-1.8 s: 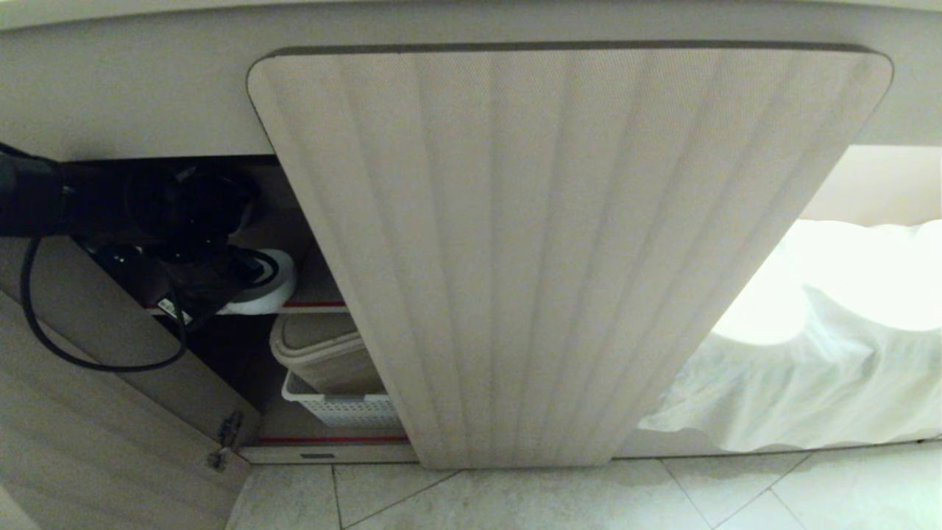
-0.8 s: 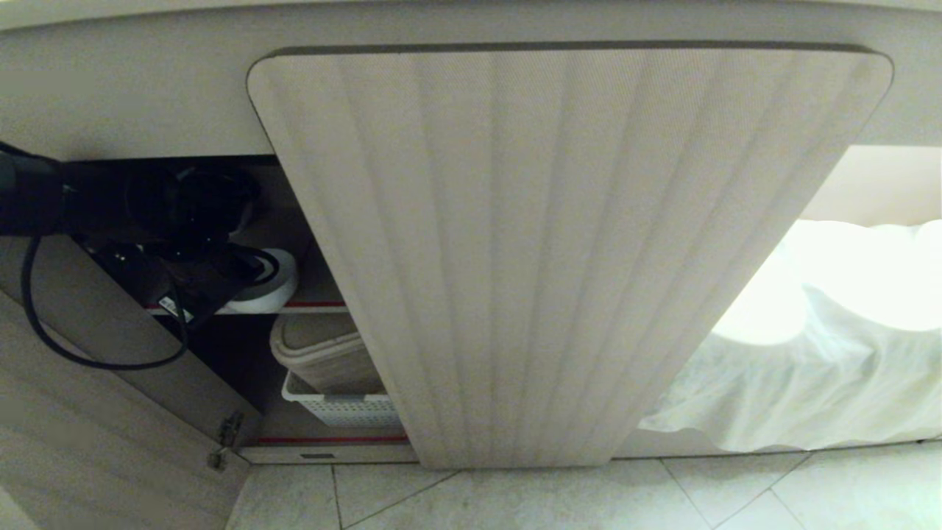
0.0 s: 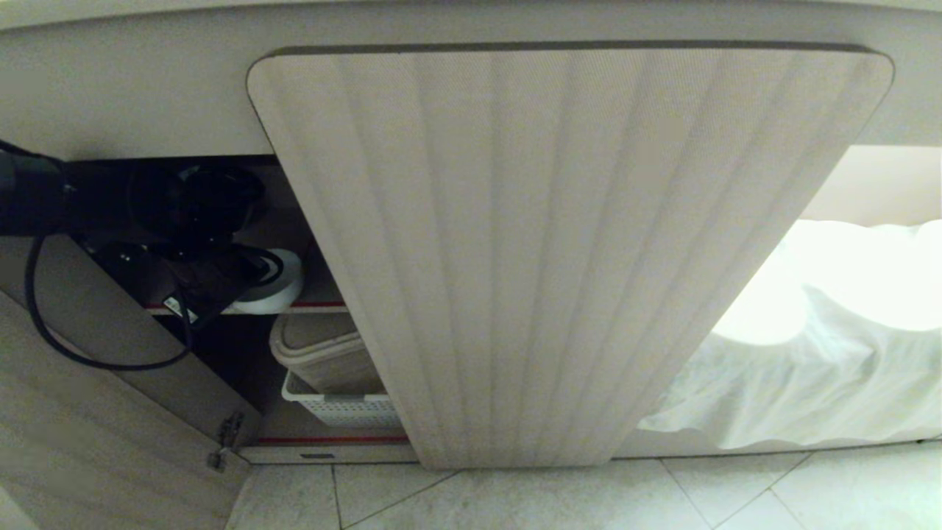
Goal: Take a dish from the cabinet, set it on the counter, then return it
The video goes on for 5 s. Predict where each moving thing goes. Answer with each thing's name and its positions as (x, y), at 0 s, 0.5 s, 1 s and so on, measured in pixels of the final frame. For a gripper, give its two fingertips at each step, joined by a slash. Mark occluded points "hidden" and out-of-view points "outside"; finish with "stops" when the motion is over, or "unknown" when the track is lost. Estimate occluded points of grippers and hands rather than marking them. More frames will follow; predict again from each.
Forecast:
small white bowl: (262, 281) (264, 288) (263, 294) (261, 300) (254, 311) (245, 328) (241, 352) (239, 390) (238, 425) (232, 454) (224, 479)
robot's left gripper: (225, 305)/(228, 303) (223, 310)/(226, 308) (222, 315)/(226, 313) (216, 322)/(220, 319) (204, 336)/(207, 333) (186, 359)/(190, 356) (182, 381)/(186, 378) (168, 425)/(173, 421) (170, 466)/(176, 462) (164, 491)/(170, 487) (153, 511)/(159, 507)

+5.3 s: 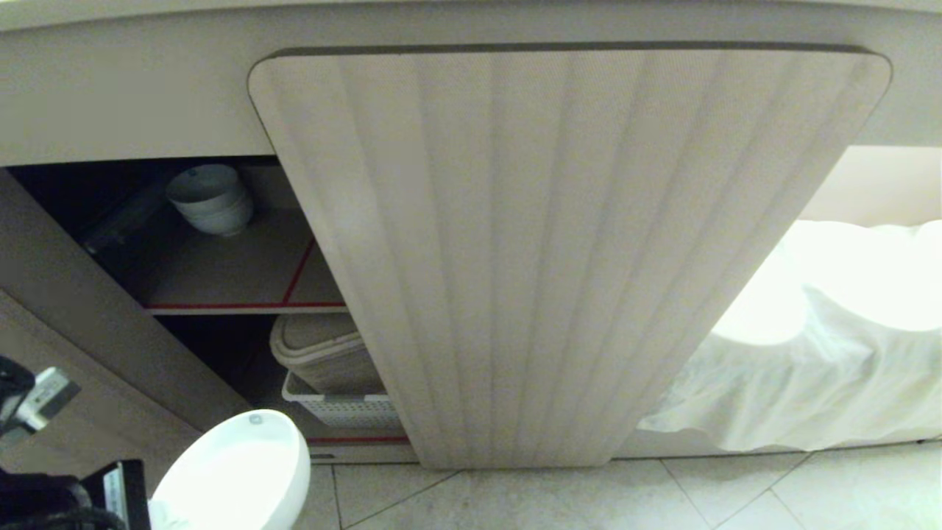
small white bowl: (228, 486) (226, 507) (218, 520) (200, 524) stops
robot's left gripper: (163, 518)/(168, 515) outside outside outside outside outside outside outside stops

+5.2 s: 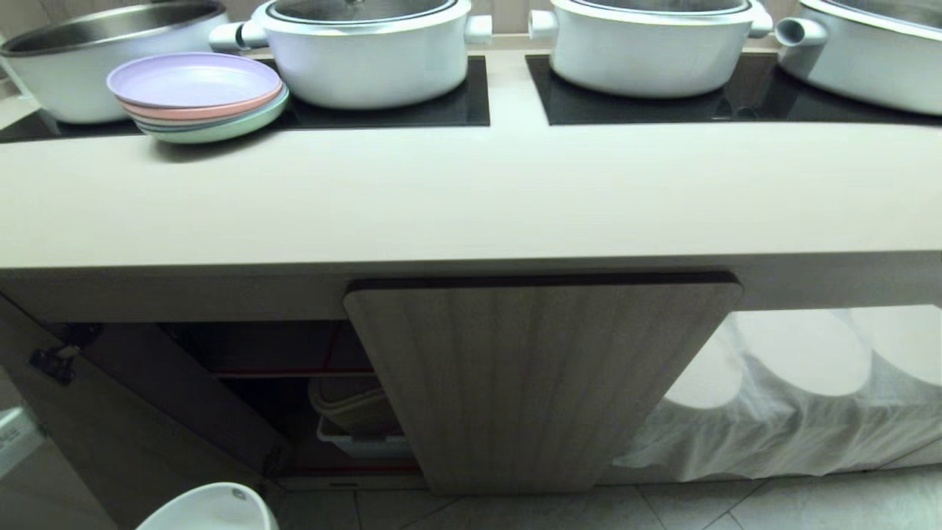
small white bowl: (205, 520) (210, 517) (213, 516) (214, 515) (213, 514) (217, 509) (244, 481) (297, 425) (351, 370) (404, 321) (433, 295)
robot's left gripper: outside outside outside outside outside outside (171, 506)/(177, 505) (218, 442)/(224, 440) (291, 371)/(296, 370) (361, 322)/(365, 321) (396, 289)/(399, 288)

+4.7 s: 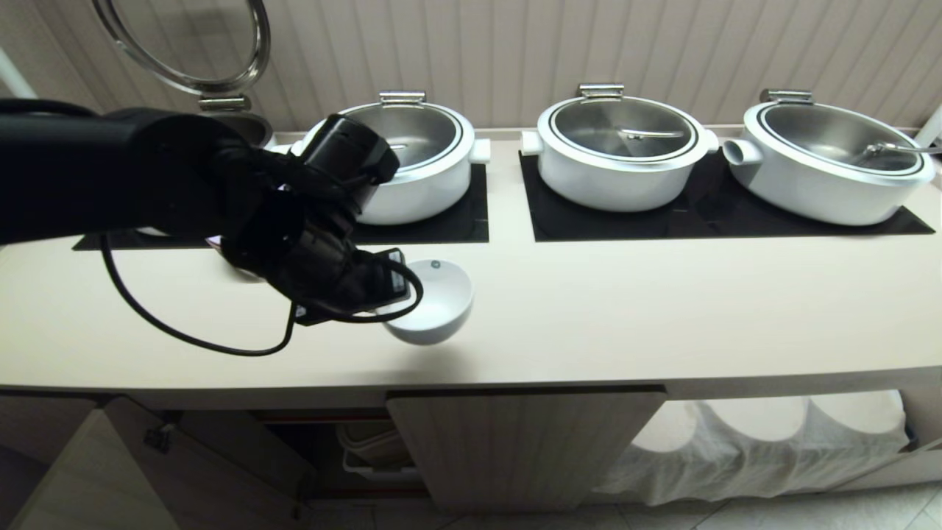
robot's left gripper: (380, 304)/(384, 303) (401, 290)/(405, 289) (402, 300)/(405, 299) (404, 298)/(408, 297) (406, 300)/(410, 299) (406, 300)/(409, 299) (405, 298)/(408, 297) (406, 299)/(409, 298) (399, 302)/(417, 297) (383, 305)/(432, 291) (375, 298)/(436, 280)

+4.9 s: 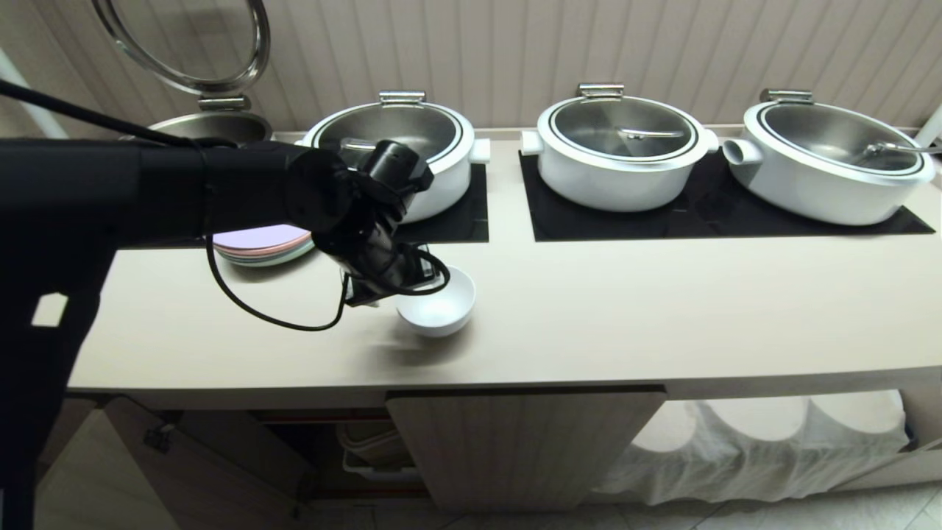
robot's left gripper: (376, 300)/(437, 282) (365, 290)/(433, 269) (347, 308)/(415, 288) (342, 325)/(346, 324) (307, 328)/(310, 327) (265, 353)/(268, 352) (190, 362)/(193, 360) (120, 403)/(124, 402) (33, 484)/(36, 484) outside outside

